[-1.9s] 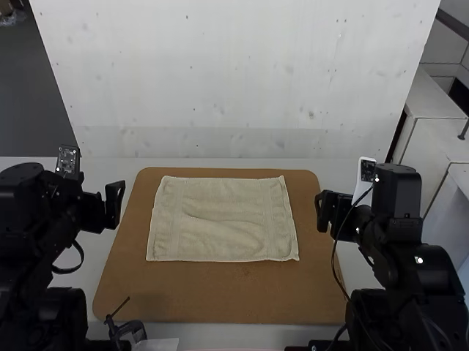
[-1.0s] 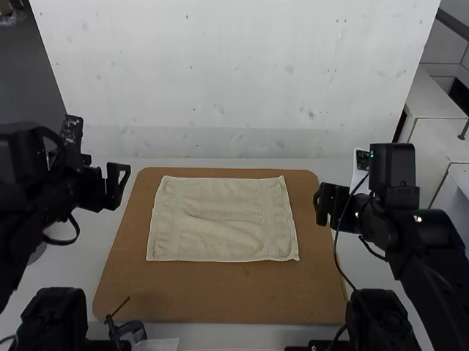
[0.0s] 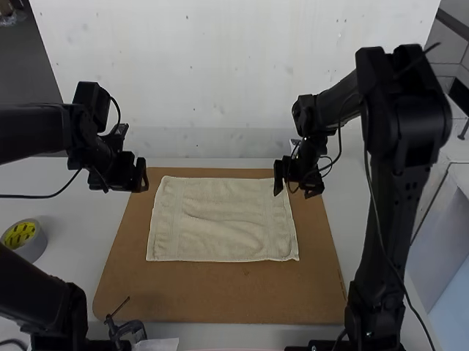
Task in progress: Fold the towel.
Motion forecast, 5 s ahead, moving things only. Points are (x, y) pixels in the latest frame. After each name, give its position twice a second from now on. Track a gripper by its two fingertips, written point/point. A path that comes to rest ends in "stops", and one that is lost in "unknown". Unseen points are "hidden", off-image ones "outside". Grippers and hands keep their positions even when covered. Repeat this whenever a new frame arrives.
beige towel: (223, 219) (223, 219) (223, 219) (223, 220) (223, 220) (223, 221) (224, 222) (228, 201) (231, 194) (232, 209) (233, 220)
left gripper: (116, 184)/(146, 189) (116, 182)/(146, 187) (119, 185)/(148, 190) (134, 183)/(162, 186) (146, 180)/(173, 183) (155, 182)/(170, 184) (165, 190)/(169, 191) (167, 163)/(170, 164) (167, 155)/(170, 156) (165, 190)/(168, 190) (165, 217)/(168, 217)
right gripper: (276, 195)/(306, 197) (263, 197)/(291, 195) (264, 189)/(288, 189) (268, 188)/(280, 187) (271, 187)/(276, 186) (273, 189)/(278, 188) (275, 191)/(279, 190) (277, 166)/(281, 166) (282, 163)/(286, 163) (288, 193)/(293, 193) (291, 217)/(295, 217)

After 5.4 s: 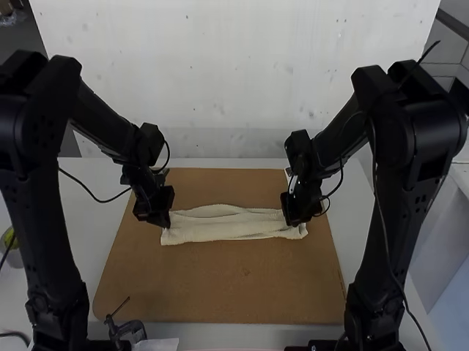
beige towel: (233, 224) (234, 222) (235, 222) (237, 222) (238, 222) (249, 220) (280, 214) (294, 209) (283, 209) (272, 209) (266, 210)
left gripper: (166, 227)/(169, 227) (170, 216)/(174, 216) (155, 190)/(176, 188) (141, 167)/(172, 164) (131, 158)/(162, 153) (126, 159)/(158, 153) (125, 161)/(157, 155) (125, 162)/(156, 155) (124, 162)/(156, 155) (123, 163)/(154, 157) (122, 165)/(153, 159)
right gripper: (291, 226)/(295, 226) (291, 213)/(296, 213) (290, 215)/(310, 215) (291, 217)/(317, 218) (296, 218)/(311, 219) (309, 215)/(316, 215) (341, 207)/(348, 207) (343, 201)/(349, 200) (299, 199)/(306, 198) (264, 201)/(270, 199) (246, 205)/(253, 203)

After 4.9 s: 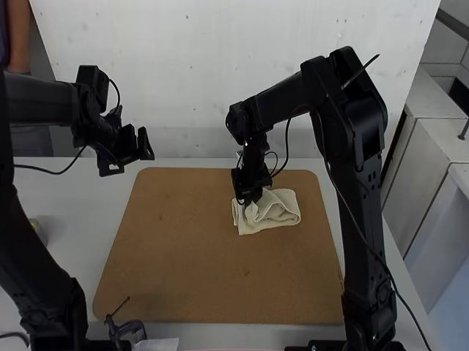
left gripper: (122, 165)/(153, 159) (122, 166)/(153, 159) (122, 166)/(154, 160) (123, 166)/(155, 160) (123, 166)/(154, 160) (121, 166)/(153, 159) (120, 165)/(152, 159) (118, 163)/(151, 157) (117, 162)/(150, 160) (115, 161)/(149, 162) (106, 152)/(146, 155)
right gripper: (247, 205)/(254, 203) (241, 192)/(254, 190) (239, 184)/(255, 182) (245, 208)/(250, 208) (237, 212)/(242, 212) (230, 209)/(236, 208) (229, 189)/(245, 188) (256, 154)/(286, 157) (288, 169)/(320, 172) (321, 184)/(355, 186) (326, 162)/(363, 173)

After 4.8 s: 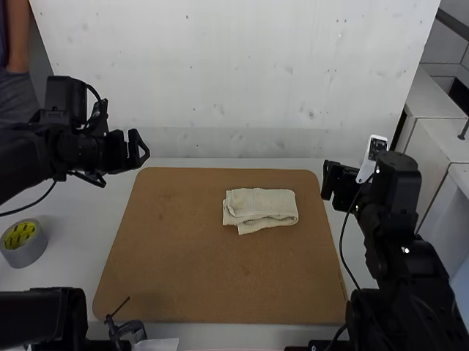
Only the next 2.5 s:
left gripper: (114, 150)/(149, 154) (98, 154)/(142, 156) (99, 167)/(140, 171) (105, 177)/(140, 184) (101, 177)/(137, 185) (98, 177)/(136, 185)
right gripper: (325, 162)/(362, 171) (327, 162)/(365, 174) (328, 164)/(365, 177) (327, 168)/(364, 180) (326, 174)/(363, 185) (325, 178)/(362, 188)

